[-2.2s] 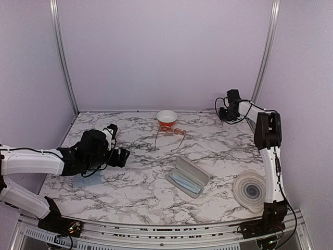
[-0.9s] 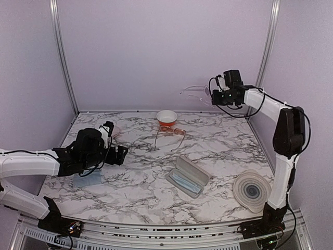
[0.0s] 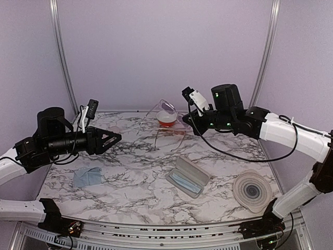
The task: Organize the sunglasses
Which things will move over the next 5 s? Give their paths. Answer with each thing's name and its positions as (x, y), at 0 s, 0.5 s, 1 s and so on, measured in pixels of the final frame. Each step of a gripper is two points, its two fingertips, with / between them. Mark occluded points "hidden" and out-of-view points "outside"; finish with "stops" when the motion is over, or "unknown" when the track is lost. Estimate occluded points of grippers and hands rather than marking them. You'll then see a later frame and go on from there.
purple-tinted sunglasses: (166, 117) (157, 124) (156, 125) (154, 126) (154, 127) (154, 124) (155, 113) (150, 121) (146, 129) (140, 136) (139, 137)
robot's left gripper: (113, 135)/(120, 137) (118, 140)/(120, 141) (122, 145)/(124, 146) (131, 149)/(132, 150) (136, 151)/(138, 151) (122, 143)/(132, 144) (121, 150)/(126, 151) (137, 151)/(139, 151) (143, 146)/(145, 146) (143, 146)/(144, 146) (141, 147)/(145, 148)
robot's right gripper: (183, 120)/(183, 119) (171, 127)/(172, 126) (170, 127)/(171, 126) (168, 128)/(169, 127) (167, 128)/(167, 128) (168, 127)/(169, 127) (169, 116)/(170, 115) (161, 126)/(162, 125) (157, 135)/(157, 134) (149, 143)/(150, 142) (150, 143)/(151, 142)

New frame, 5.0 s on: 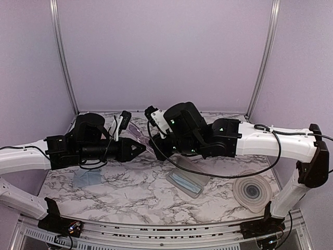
purple-tinted sunglasses: (139, 137) (147, 134) (153, 132) (154, 130) (149, 134) (146, 138) (143, 139) (146, 136) (151, 126) stops
robot's left gripper: (141, 147)/(145, 148) (132, 142)/(143, 144) (111, 124)/(125, 123) (109, 131)/(118, 131) (121, 139)/(129, 139) (128, 144)/(135, 144) (132, 146)/(140, 147) (133, 147)/(145, 147) (133, 136)/(145, 133) (145, 128)/(151, 123) (147, 127)/(152, 123)
robot's right gripper: (150, 143)/(151, 142) (160, 136)/(161, 136) (169, 138)/(170, 138) (170, 137)/(171, 137) (163, 143)/(164, 142) (158, 142)/(159, 142) (154, 146)/(154, 145) (157, 142)/(158, 142) (162, 134)/(163, 134) (159, 133)/(159, 133) (159, 133)/(159, 133)

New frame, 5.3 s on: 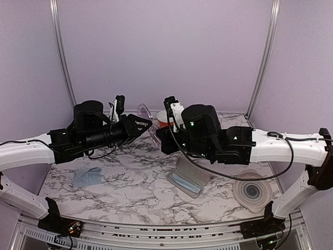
purple-tinted sunglasses: (149, 125) (148, 126) (149, 126) (150, 127) (151, 128) (144, 137) (136, 146) (134, 147) (134, 148) (135, 149) (137, 152)
pink rectangular glasses case with grey lining: (188, 177) (188, 177) (188, 177) (188, 177) (188, 177) (188, 177) (188, 177) (188, 178) (186, 179) (183, 177) (177, 177)
robot's left gripper: (147, 128)/(152, 123) (146, 127)/(150, 124) (147, 127)/(150, 124) (149, 127)/(151, 125) (150, 129)/(152, 127) (143, 139)/(145, 138) (134, 147)/(136, 146) (132, 148)/(134, 147) (132, 148)/(134, 147) (133, 149)/(135, 148) (135, 152)/(136, 151)
robot's right gripper: (157, 132)/(158, 132) (156, 132)/(157, 132) (156, 133)/(157, 133) (156, 135)/(158, 135) (157, 133)/(164, 131) (188, 134)/(198, 131) (189, 165)/(196, 161) (189, 168)/(195, 164) (191, 167)/(193, 166) (190, 166)/(192, 165) (180, 167)/(183, 167)

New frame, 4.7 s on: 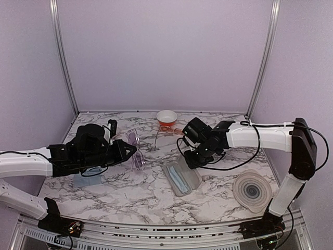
purple-tinted sunglasses: (135, 149) (137, 153) (139, 156) (145, 158) (156, 162) (163, 166) (164, 169) (164, 171) (163, 174) (164, 175) (164, 176)
pink rectangular glasses case with grey lining: (182, 176) (176, 177) (171, 176) stops
robot's left gripper: (134, 150)/(136, 149) (134, 152)/(136, 152) (136, 157)/(138, 156) (144, 157)/(146, 156) (154, 162)/(157, 161) (162, 165)/(164, 164) (163, 167)/(165, 166) (162, 170)/(165, 169) (162, 173)/(164, 172) (164, 175)/(166, 174) (162, 176)/(166, 175)
robot's right gripper: (189, 166)/(191, 165) (178, 166)/(181, 165) (175, 164)/(180, 164) (168, 156)/(179, 156) (189, 142)/(202, 143) (204, 134)/(226, 136) (210, 139)/(232, 140) (207, 140)/(228, 140) stops

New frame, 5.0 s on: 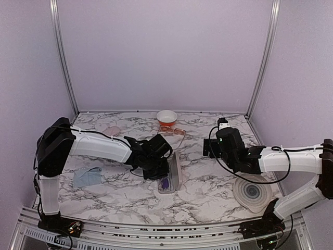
robot's left gripper: (162, 176)/(167, 175) (159, 177)/(172, 173) (151, 164)/(171, 158) (142, 172)/(152, 171) (145, 179)/(152, 179) (151, 178)/(157, 178) (152, 178)/(157, 178) stops
robot's right gripper: (205, 141)/(227, 141) (205, 141)/(227, 140) (204, 141)/(225, 140) (193, 152)/(208, 150) (184, 164)/(196, 160) (181, 164)/(193, 160) (178, 165)/(191, 161) (175, 166)/(188, 162) (175, 168)/(187, 164) (174, 168)/(186, 164) (161, 174)/(173, 169)

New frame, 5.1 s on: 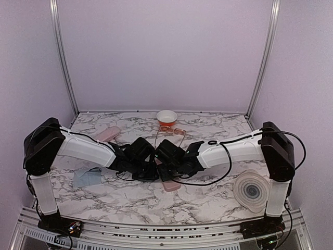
pink rectangular glasses case with grey lining: (168, 175) (168, 175) (168, 175) (168, 175) (168, 175) (178, 169) (205, 159) (224, 156) (226, 157) stops
robot's left gripper: (154, 178)/(158, 178) (152, 179)/(157, 179) (141, 175)/(148, 175) (118, 168)/(136, 168) (110, 171)/(128, 172) (111, 170)/(128, 172) (111, 170)/(129, 171) (111, 171)/(129, 172) (111, 164)/(130, 166) (93, 140)/(111, 138) (91, 132)/(110, 134)
robot's right gripper: (161, 174)/(173, 169) (160, 172)/(175, 166) (163, 167)/(182, 161) (160, 176)/(178, 169) (160, 177)/(174, 170) (165, 174)/(179, 167) (202, 159)/(216, 155) (218, 156)/(234, 154) (217, 145)/(235, 143) (206, 140)/(224, 139) (200, 149)/(217, 147)

